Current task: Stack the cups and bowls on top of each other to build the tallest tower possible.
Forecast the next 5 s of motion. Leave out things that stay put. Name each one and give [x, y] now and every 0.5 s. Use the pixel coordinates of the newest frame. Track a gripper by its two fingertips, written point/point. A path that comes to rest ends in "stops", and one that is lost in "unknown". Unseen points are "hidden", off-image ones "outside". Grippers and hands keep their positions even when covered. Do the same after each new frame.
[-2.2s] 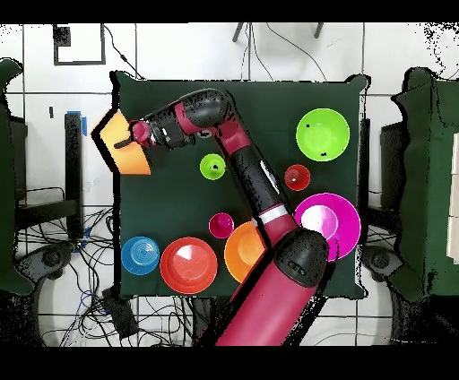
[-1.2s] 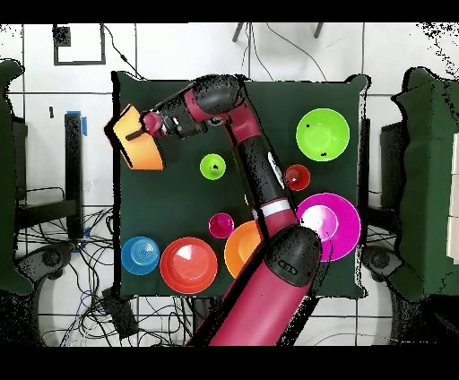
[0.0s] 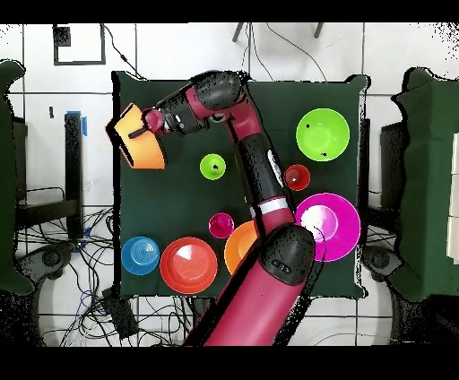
orange plastic bowl: [141, 138] [143, 138] [144, 137] [145, 137] [145, 137] [146, 136] [147, 135] [150, 133] [152, 131] [156, 132] [161, 133]
gripper: [134, 136]/[134, 136] [136, 136]/[136, 136] [137, 136]/[137, 136] [138, 135]/[138, 135] [138, 134]/[138, 134] [139, 133]/[139, 133] [141, 131]/[141, 131] [144, 128]/[144, 128] [146, 129]/[146, 129] [151, 131]/[151, 131] [158, 134]/[158, 134]

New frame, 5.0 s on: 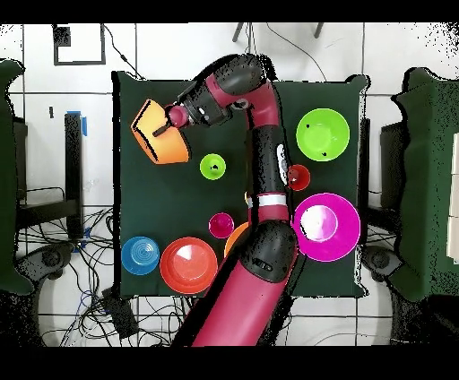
orange plastic bowl: [161, 133] [164, 134] [167, 135] [169, 134] [170, 133] [173, 129] [175, 131] stops
gripper: [156, 133]/[156, 133] [160, 136]/[160, 136] [165, 137]/[171, 136] [171, 134]/[177, 133] [173, 134]/[178, 133] [177, 127]/[184, 126] [184, 125]/[191, 124] [187, 126]/[194, 125] stops

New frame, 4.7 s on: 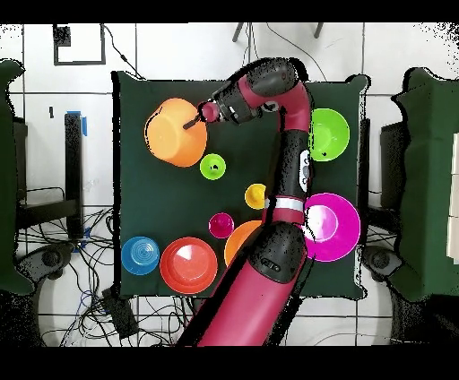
orange plastic bowl: [176, 133] [176, 132] [176, 132] [177, 132] [178, 131] [178, 131] [178, 130] [179, 131] [182, 133] [182, 138] [180, 143]
gripper: [187, 126]/[194, 125] [187, 126]/[195, 125] [188, 126]/[195, 124] [189, 126]/[196, 124] [189, 125]/[196, 123] [190, 125]/[197, 122] [191, 124]/[197, 120] [193, 126]/[200, 122] [198, 127]/[205, 124] [204, 134]/[212, 131] [204, 141]/[212, 138]

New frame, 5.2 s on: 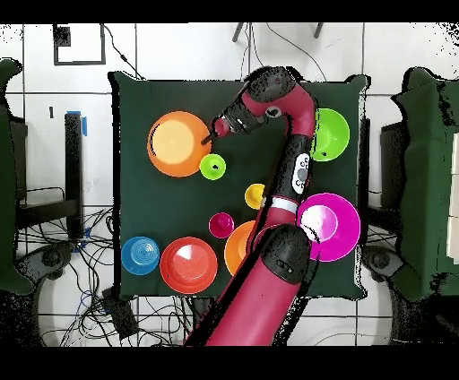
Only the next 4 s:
gripper: [204, 143]/[212, 140] [205, 145]/[212, 142] [206, 139]/[214, 136] [217, 120]/[226, 116] [224, 117]/[233, 112] [221, 116]/[230, 109] [219, 117]/[228, 109] [223, 120]/[233, 112] [233, 120]/[245, 111]

